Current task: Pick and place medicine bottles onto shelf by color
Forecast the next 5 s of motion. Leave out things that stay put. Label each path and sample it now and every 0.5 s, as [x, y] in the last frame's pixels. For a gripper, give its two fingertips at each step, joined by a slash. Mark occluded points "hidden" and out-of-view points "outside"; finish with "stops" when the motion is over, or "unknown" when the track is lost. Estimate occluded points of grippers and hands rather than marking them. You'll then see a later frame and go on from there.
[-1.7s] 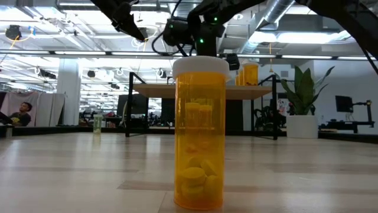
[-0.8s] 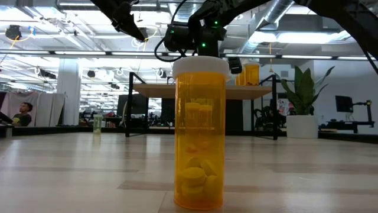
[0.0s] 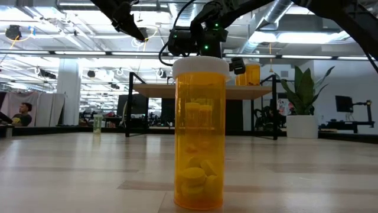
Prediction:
robot's right gripper: [216, 86]/[216, 86] [206, 73]/[206, 73] [234, 21]/[234, 21] [239, 48]/[239, 48] [237, 67]/[237, 67] [239, 69]/[239, 69] [237, 69]/[237, 69] [253, 61]/[253, 61] [250, 65]/[250, 65] stops

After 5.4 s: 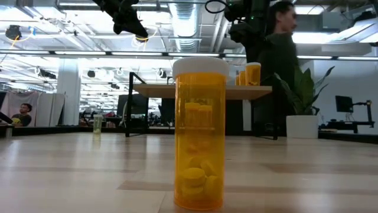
robot's left gripper: [147, 36]/[147, 36] [147, 36]/[147, 36] [147, 36]/[147, 36] [147, 36]/[147, 36] [147, 36]/[147, 36] [147, 36]/[147, 36] [147, 36]/[147, 36] [147, 36]/[147, 36] [131, 20]/[131, 20] outside outside
robot's right gripper: [249, 66]/[249, 66] [252, 70]/[252, 70] [248, 71]/[248, 71] [249, 53]/[249, 53] [260, 54]/[260, 54] [257, 63]/[257, 63] [253, 63]/[253, 63] [265, 48]/[265, 48] outside outside outside

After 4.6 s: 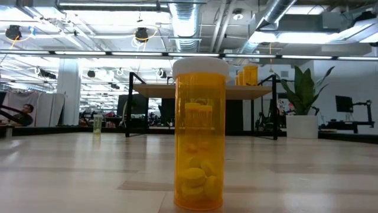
orange bottle with large tablets: [200, 133] [200, 133] [200, 133] [200, 133] [200, 133] [200, 133] [200, 133] [199, 132] [200, 98] [201, 43] [195, 26]
robot's right gripper: outside outside outside outside/[206, 31] [222, 11]/[201, 58] [210, 30]/[193, 72] [209, 68]/[192, 96] [205, 74]/[192, 94] [202, 65]/[193, 82] [199, 4]/[193, 26] outside

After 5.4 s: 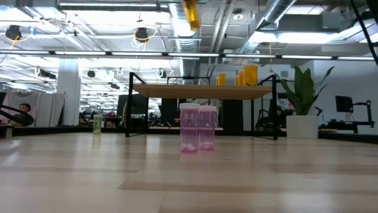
orange bottle with large tablets: [191, 12] [220, 40] [222, 62] [221, 71] [223, 75] stops
robot's left gripper: outside outside outside outside outside outside outside outside [117, 11]/[117, 11] [106, 17]/[106, 17] [103, 25]/[99, 15]
robot's right gripper: [187, 3]/[189, 9] [224, 38]/[224, 41] [214, 60]/[214, 63] [222, 67]/[223, 69] [219, 68]/[220, 70] [220, 70]/[221, 73] [220, 70]/[221, 73] [217, 60]/[219, 65] [222, 24]/[222, 34] outside outside

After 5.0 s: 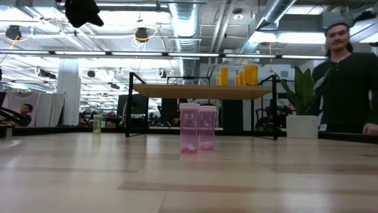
robot's left gripper: [102, 24]/[98, 14] [106, 27]/[100, 9] outside outside outside outside outside outside outside outside outside

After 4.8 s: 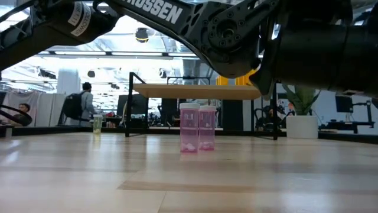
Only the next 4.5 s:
pale green medicine bottle: hidden hidden hidden hidden hidden hidden hidden hidden [356, 22] [226, 27]
robot's left gripper: outside outside [256, 49]/[251, 30] [173, 13]/outside [169, 16]/outside [169, 15]/outside [169, 15]/outside [169, 15]/outside [167, 10]/outside [164, 32]/[166, 21]
robot's right gripper: outside outside outside outside outside outside outside outside outside/[373, 21] [231, 18]/[230, 24]

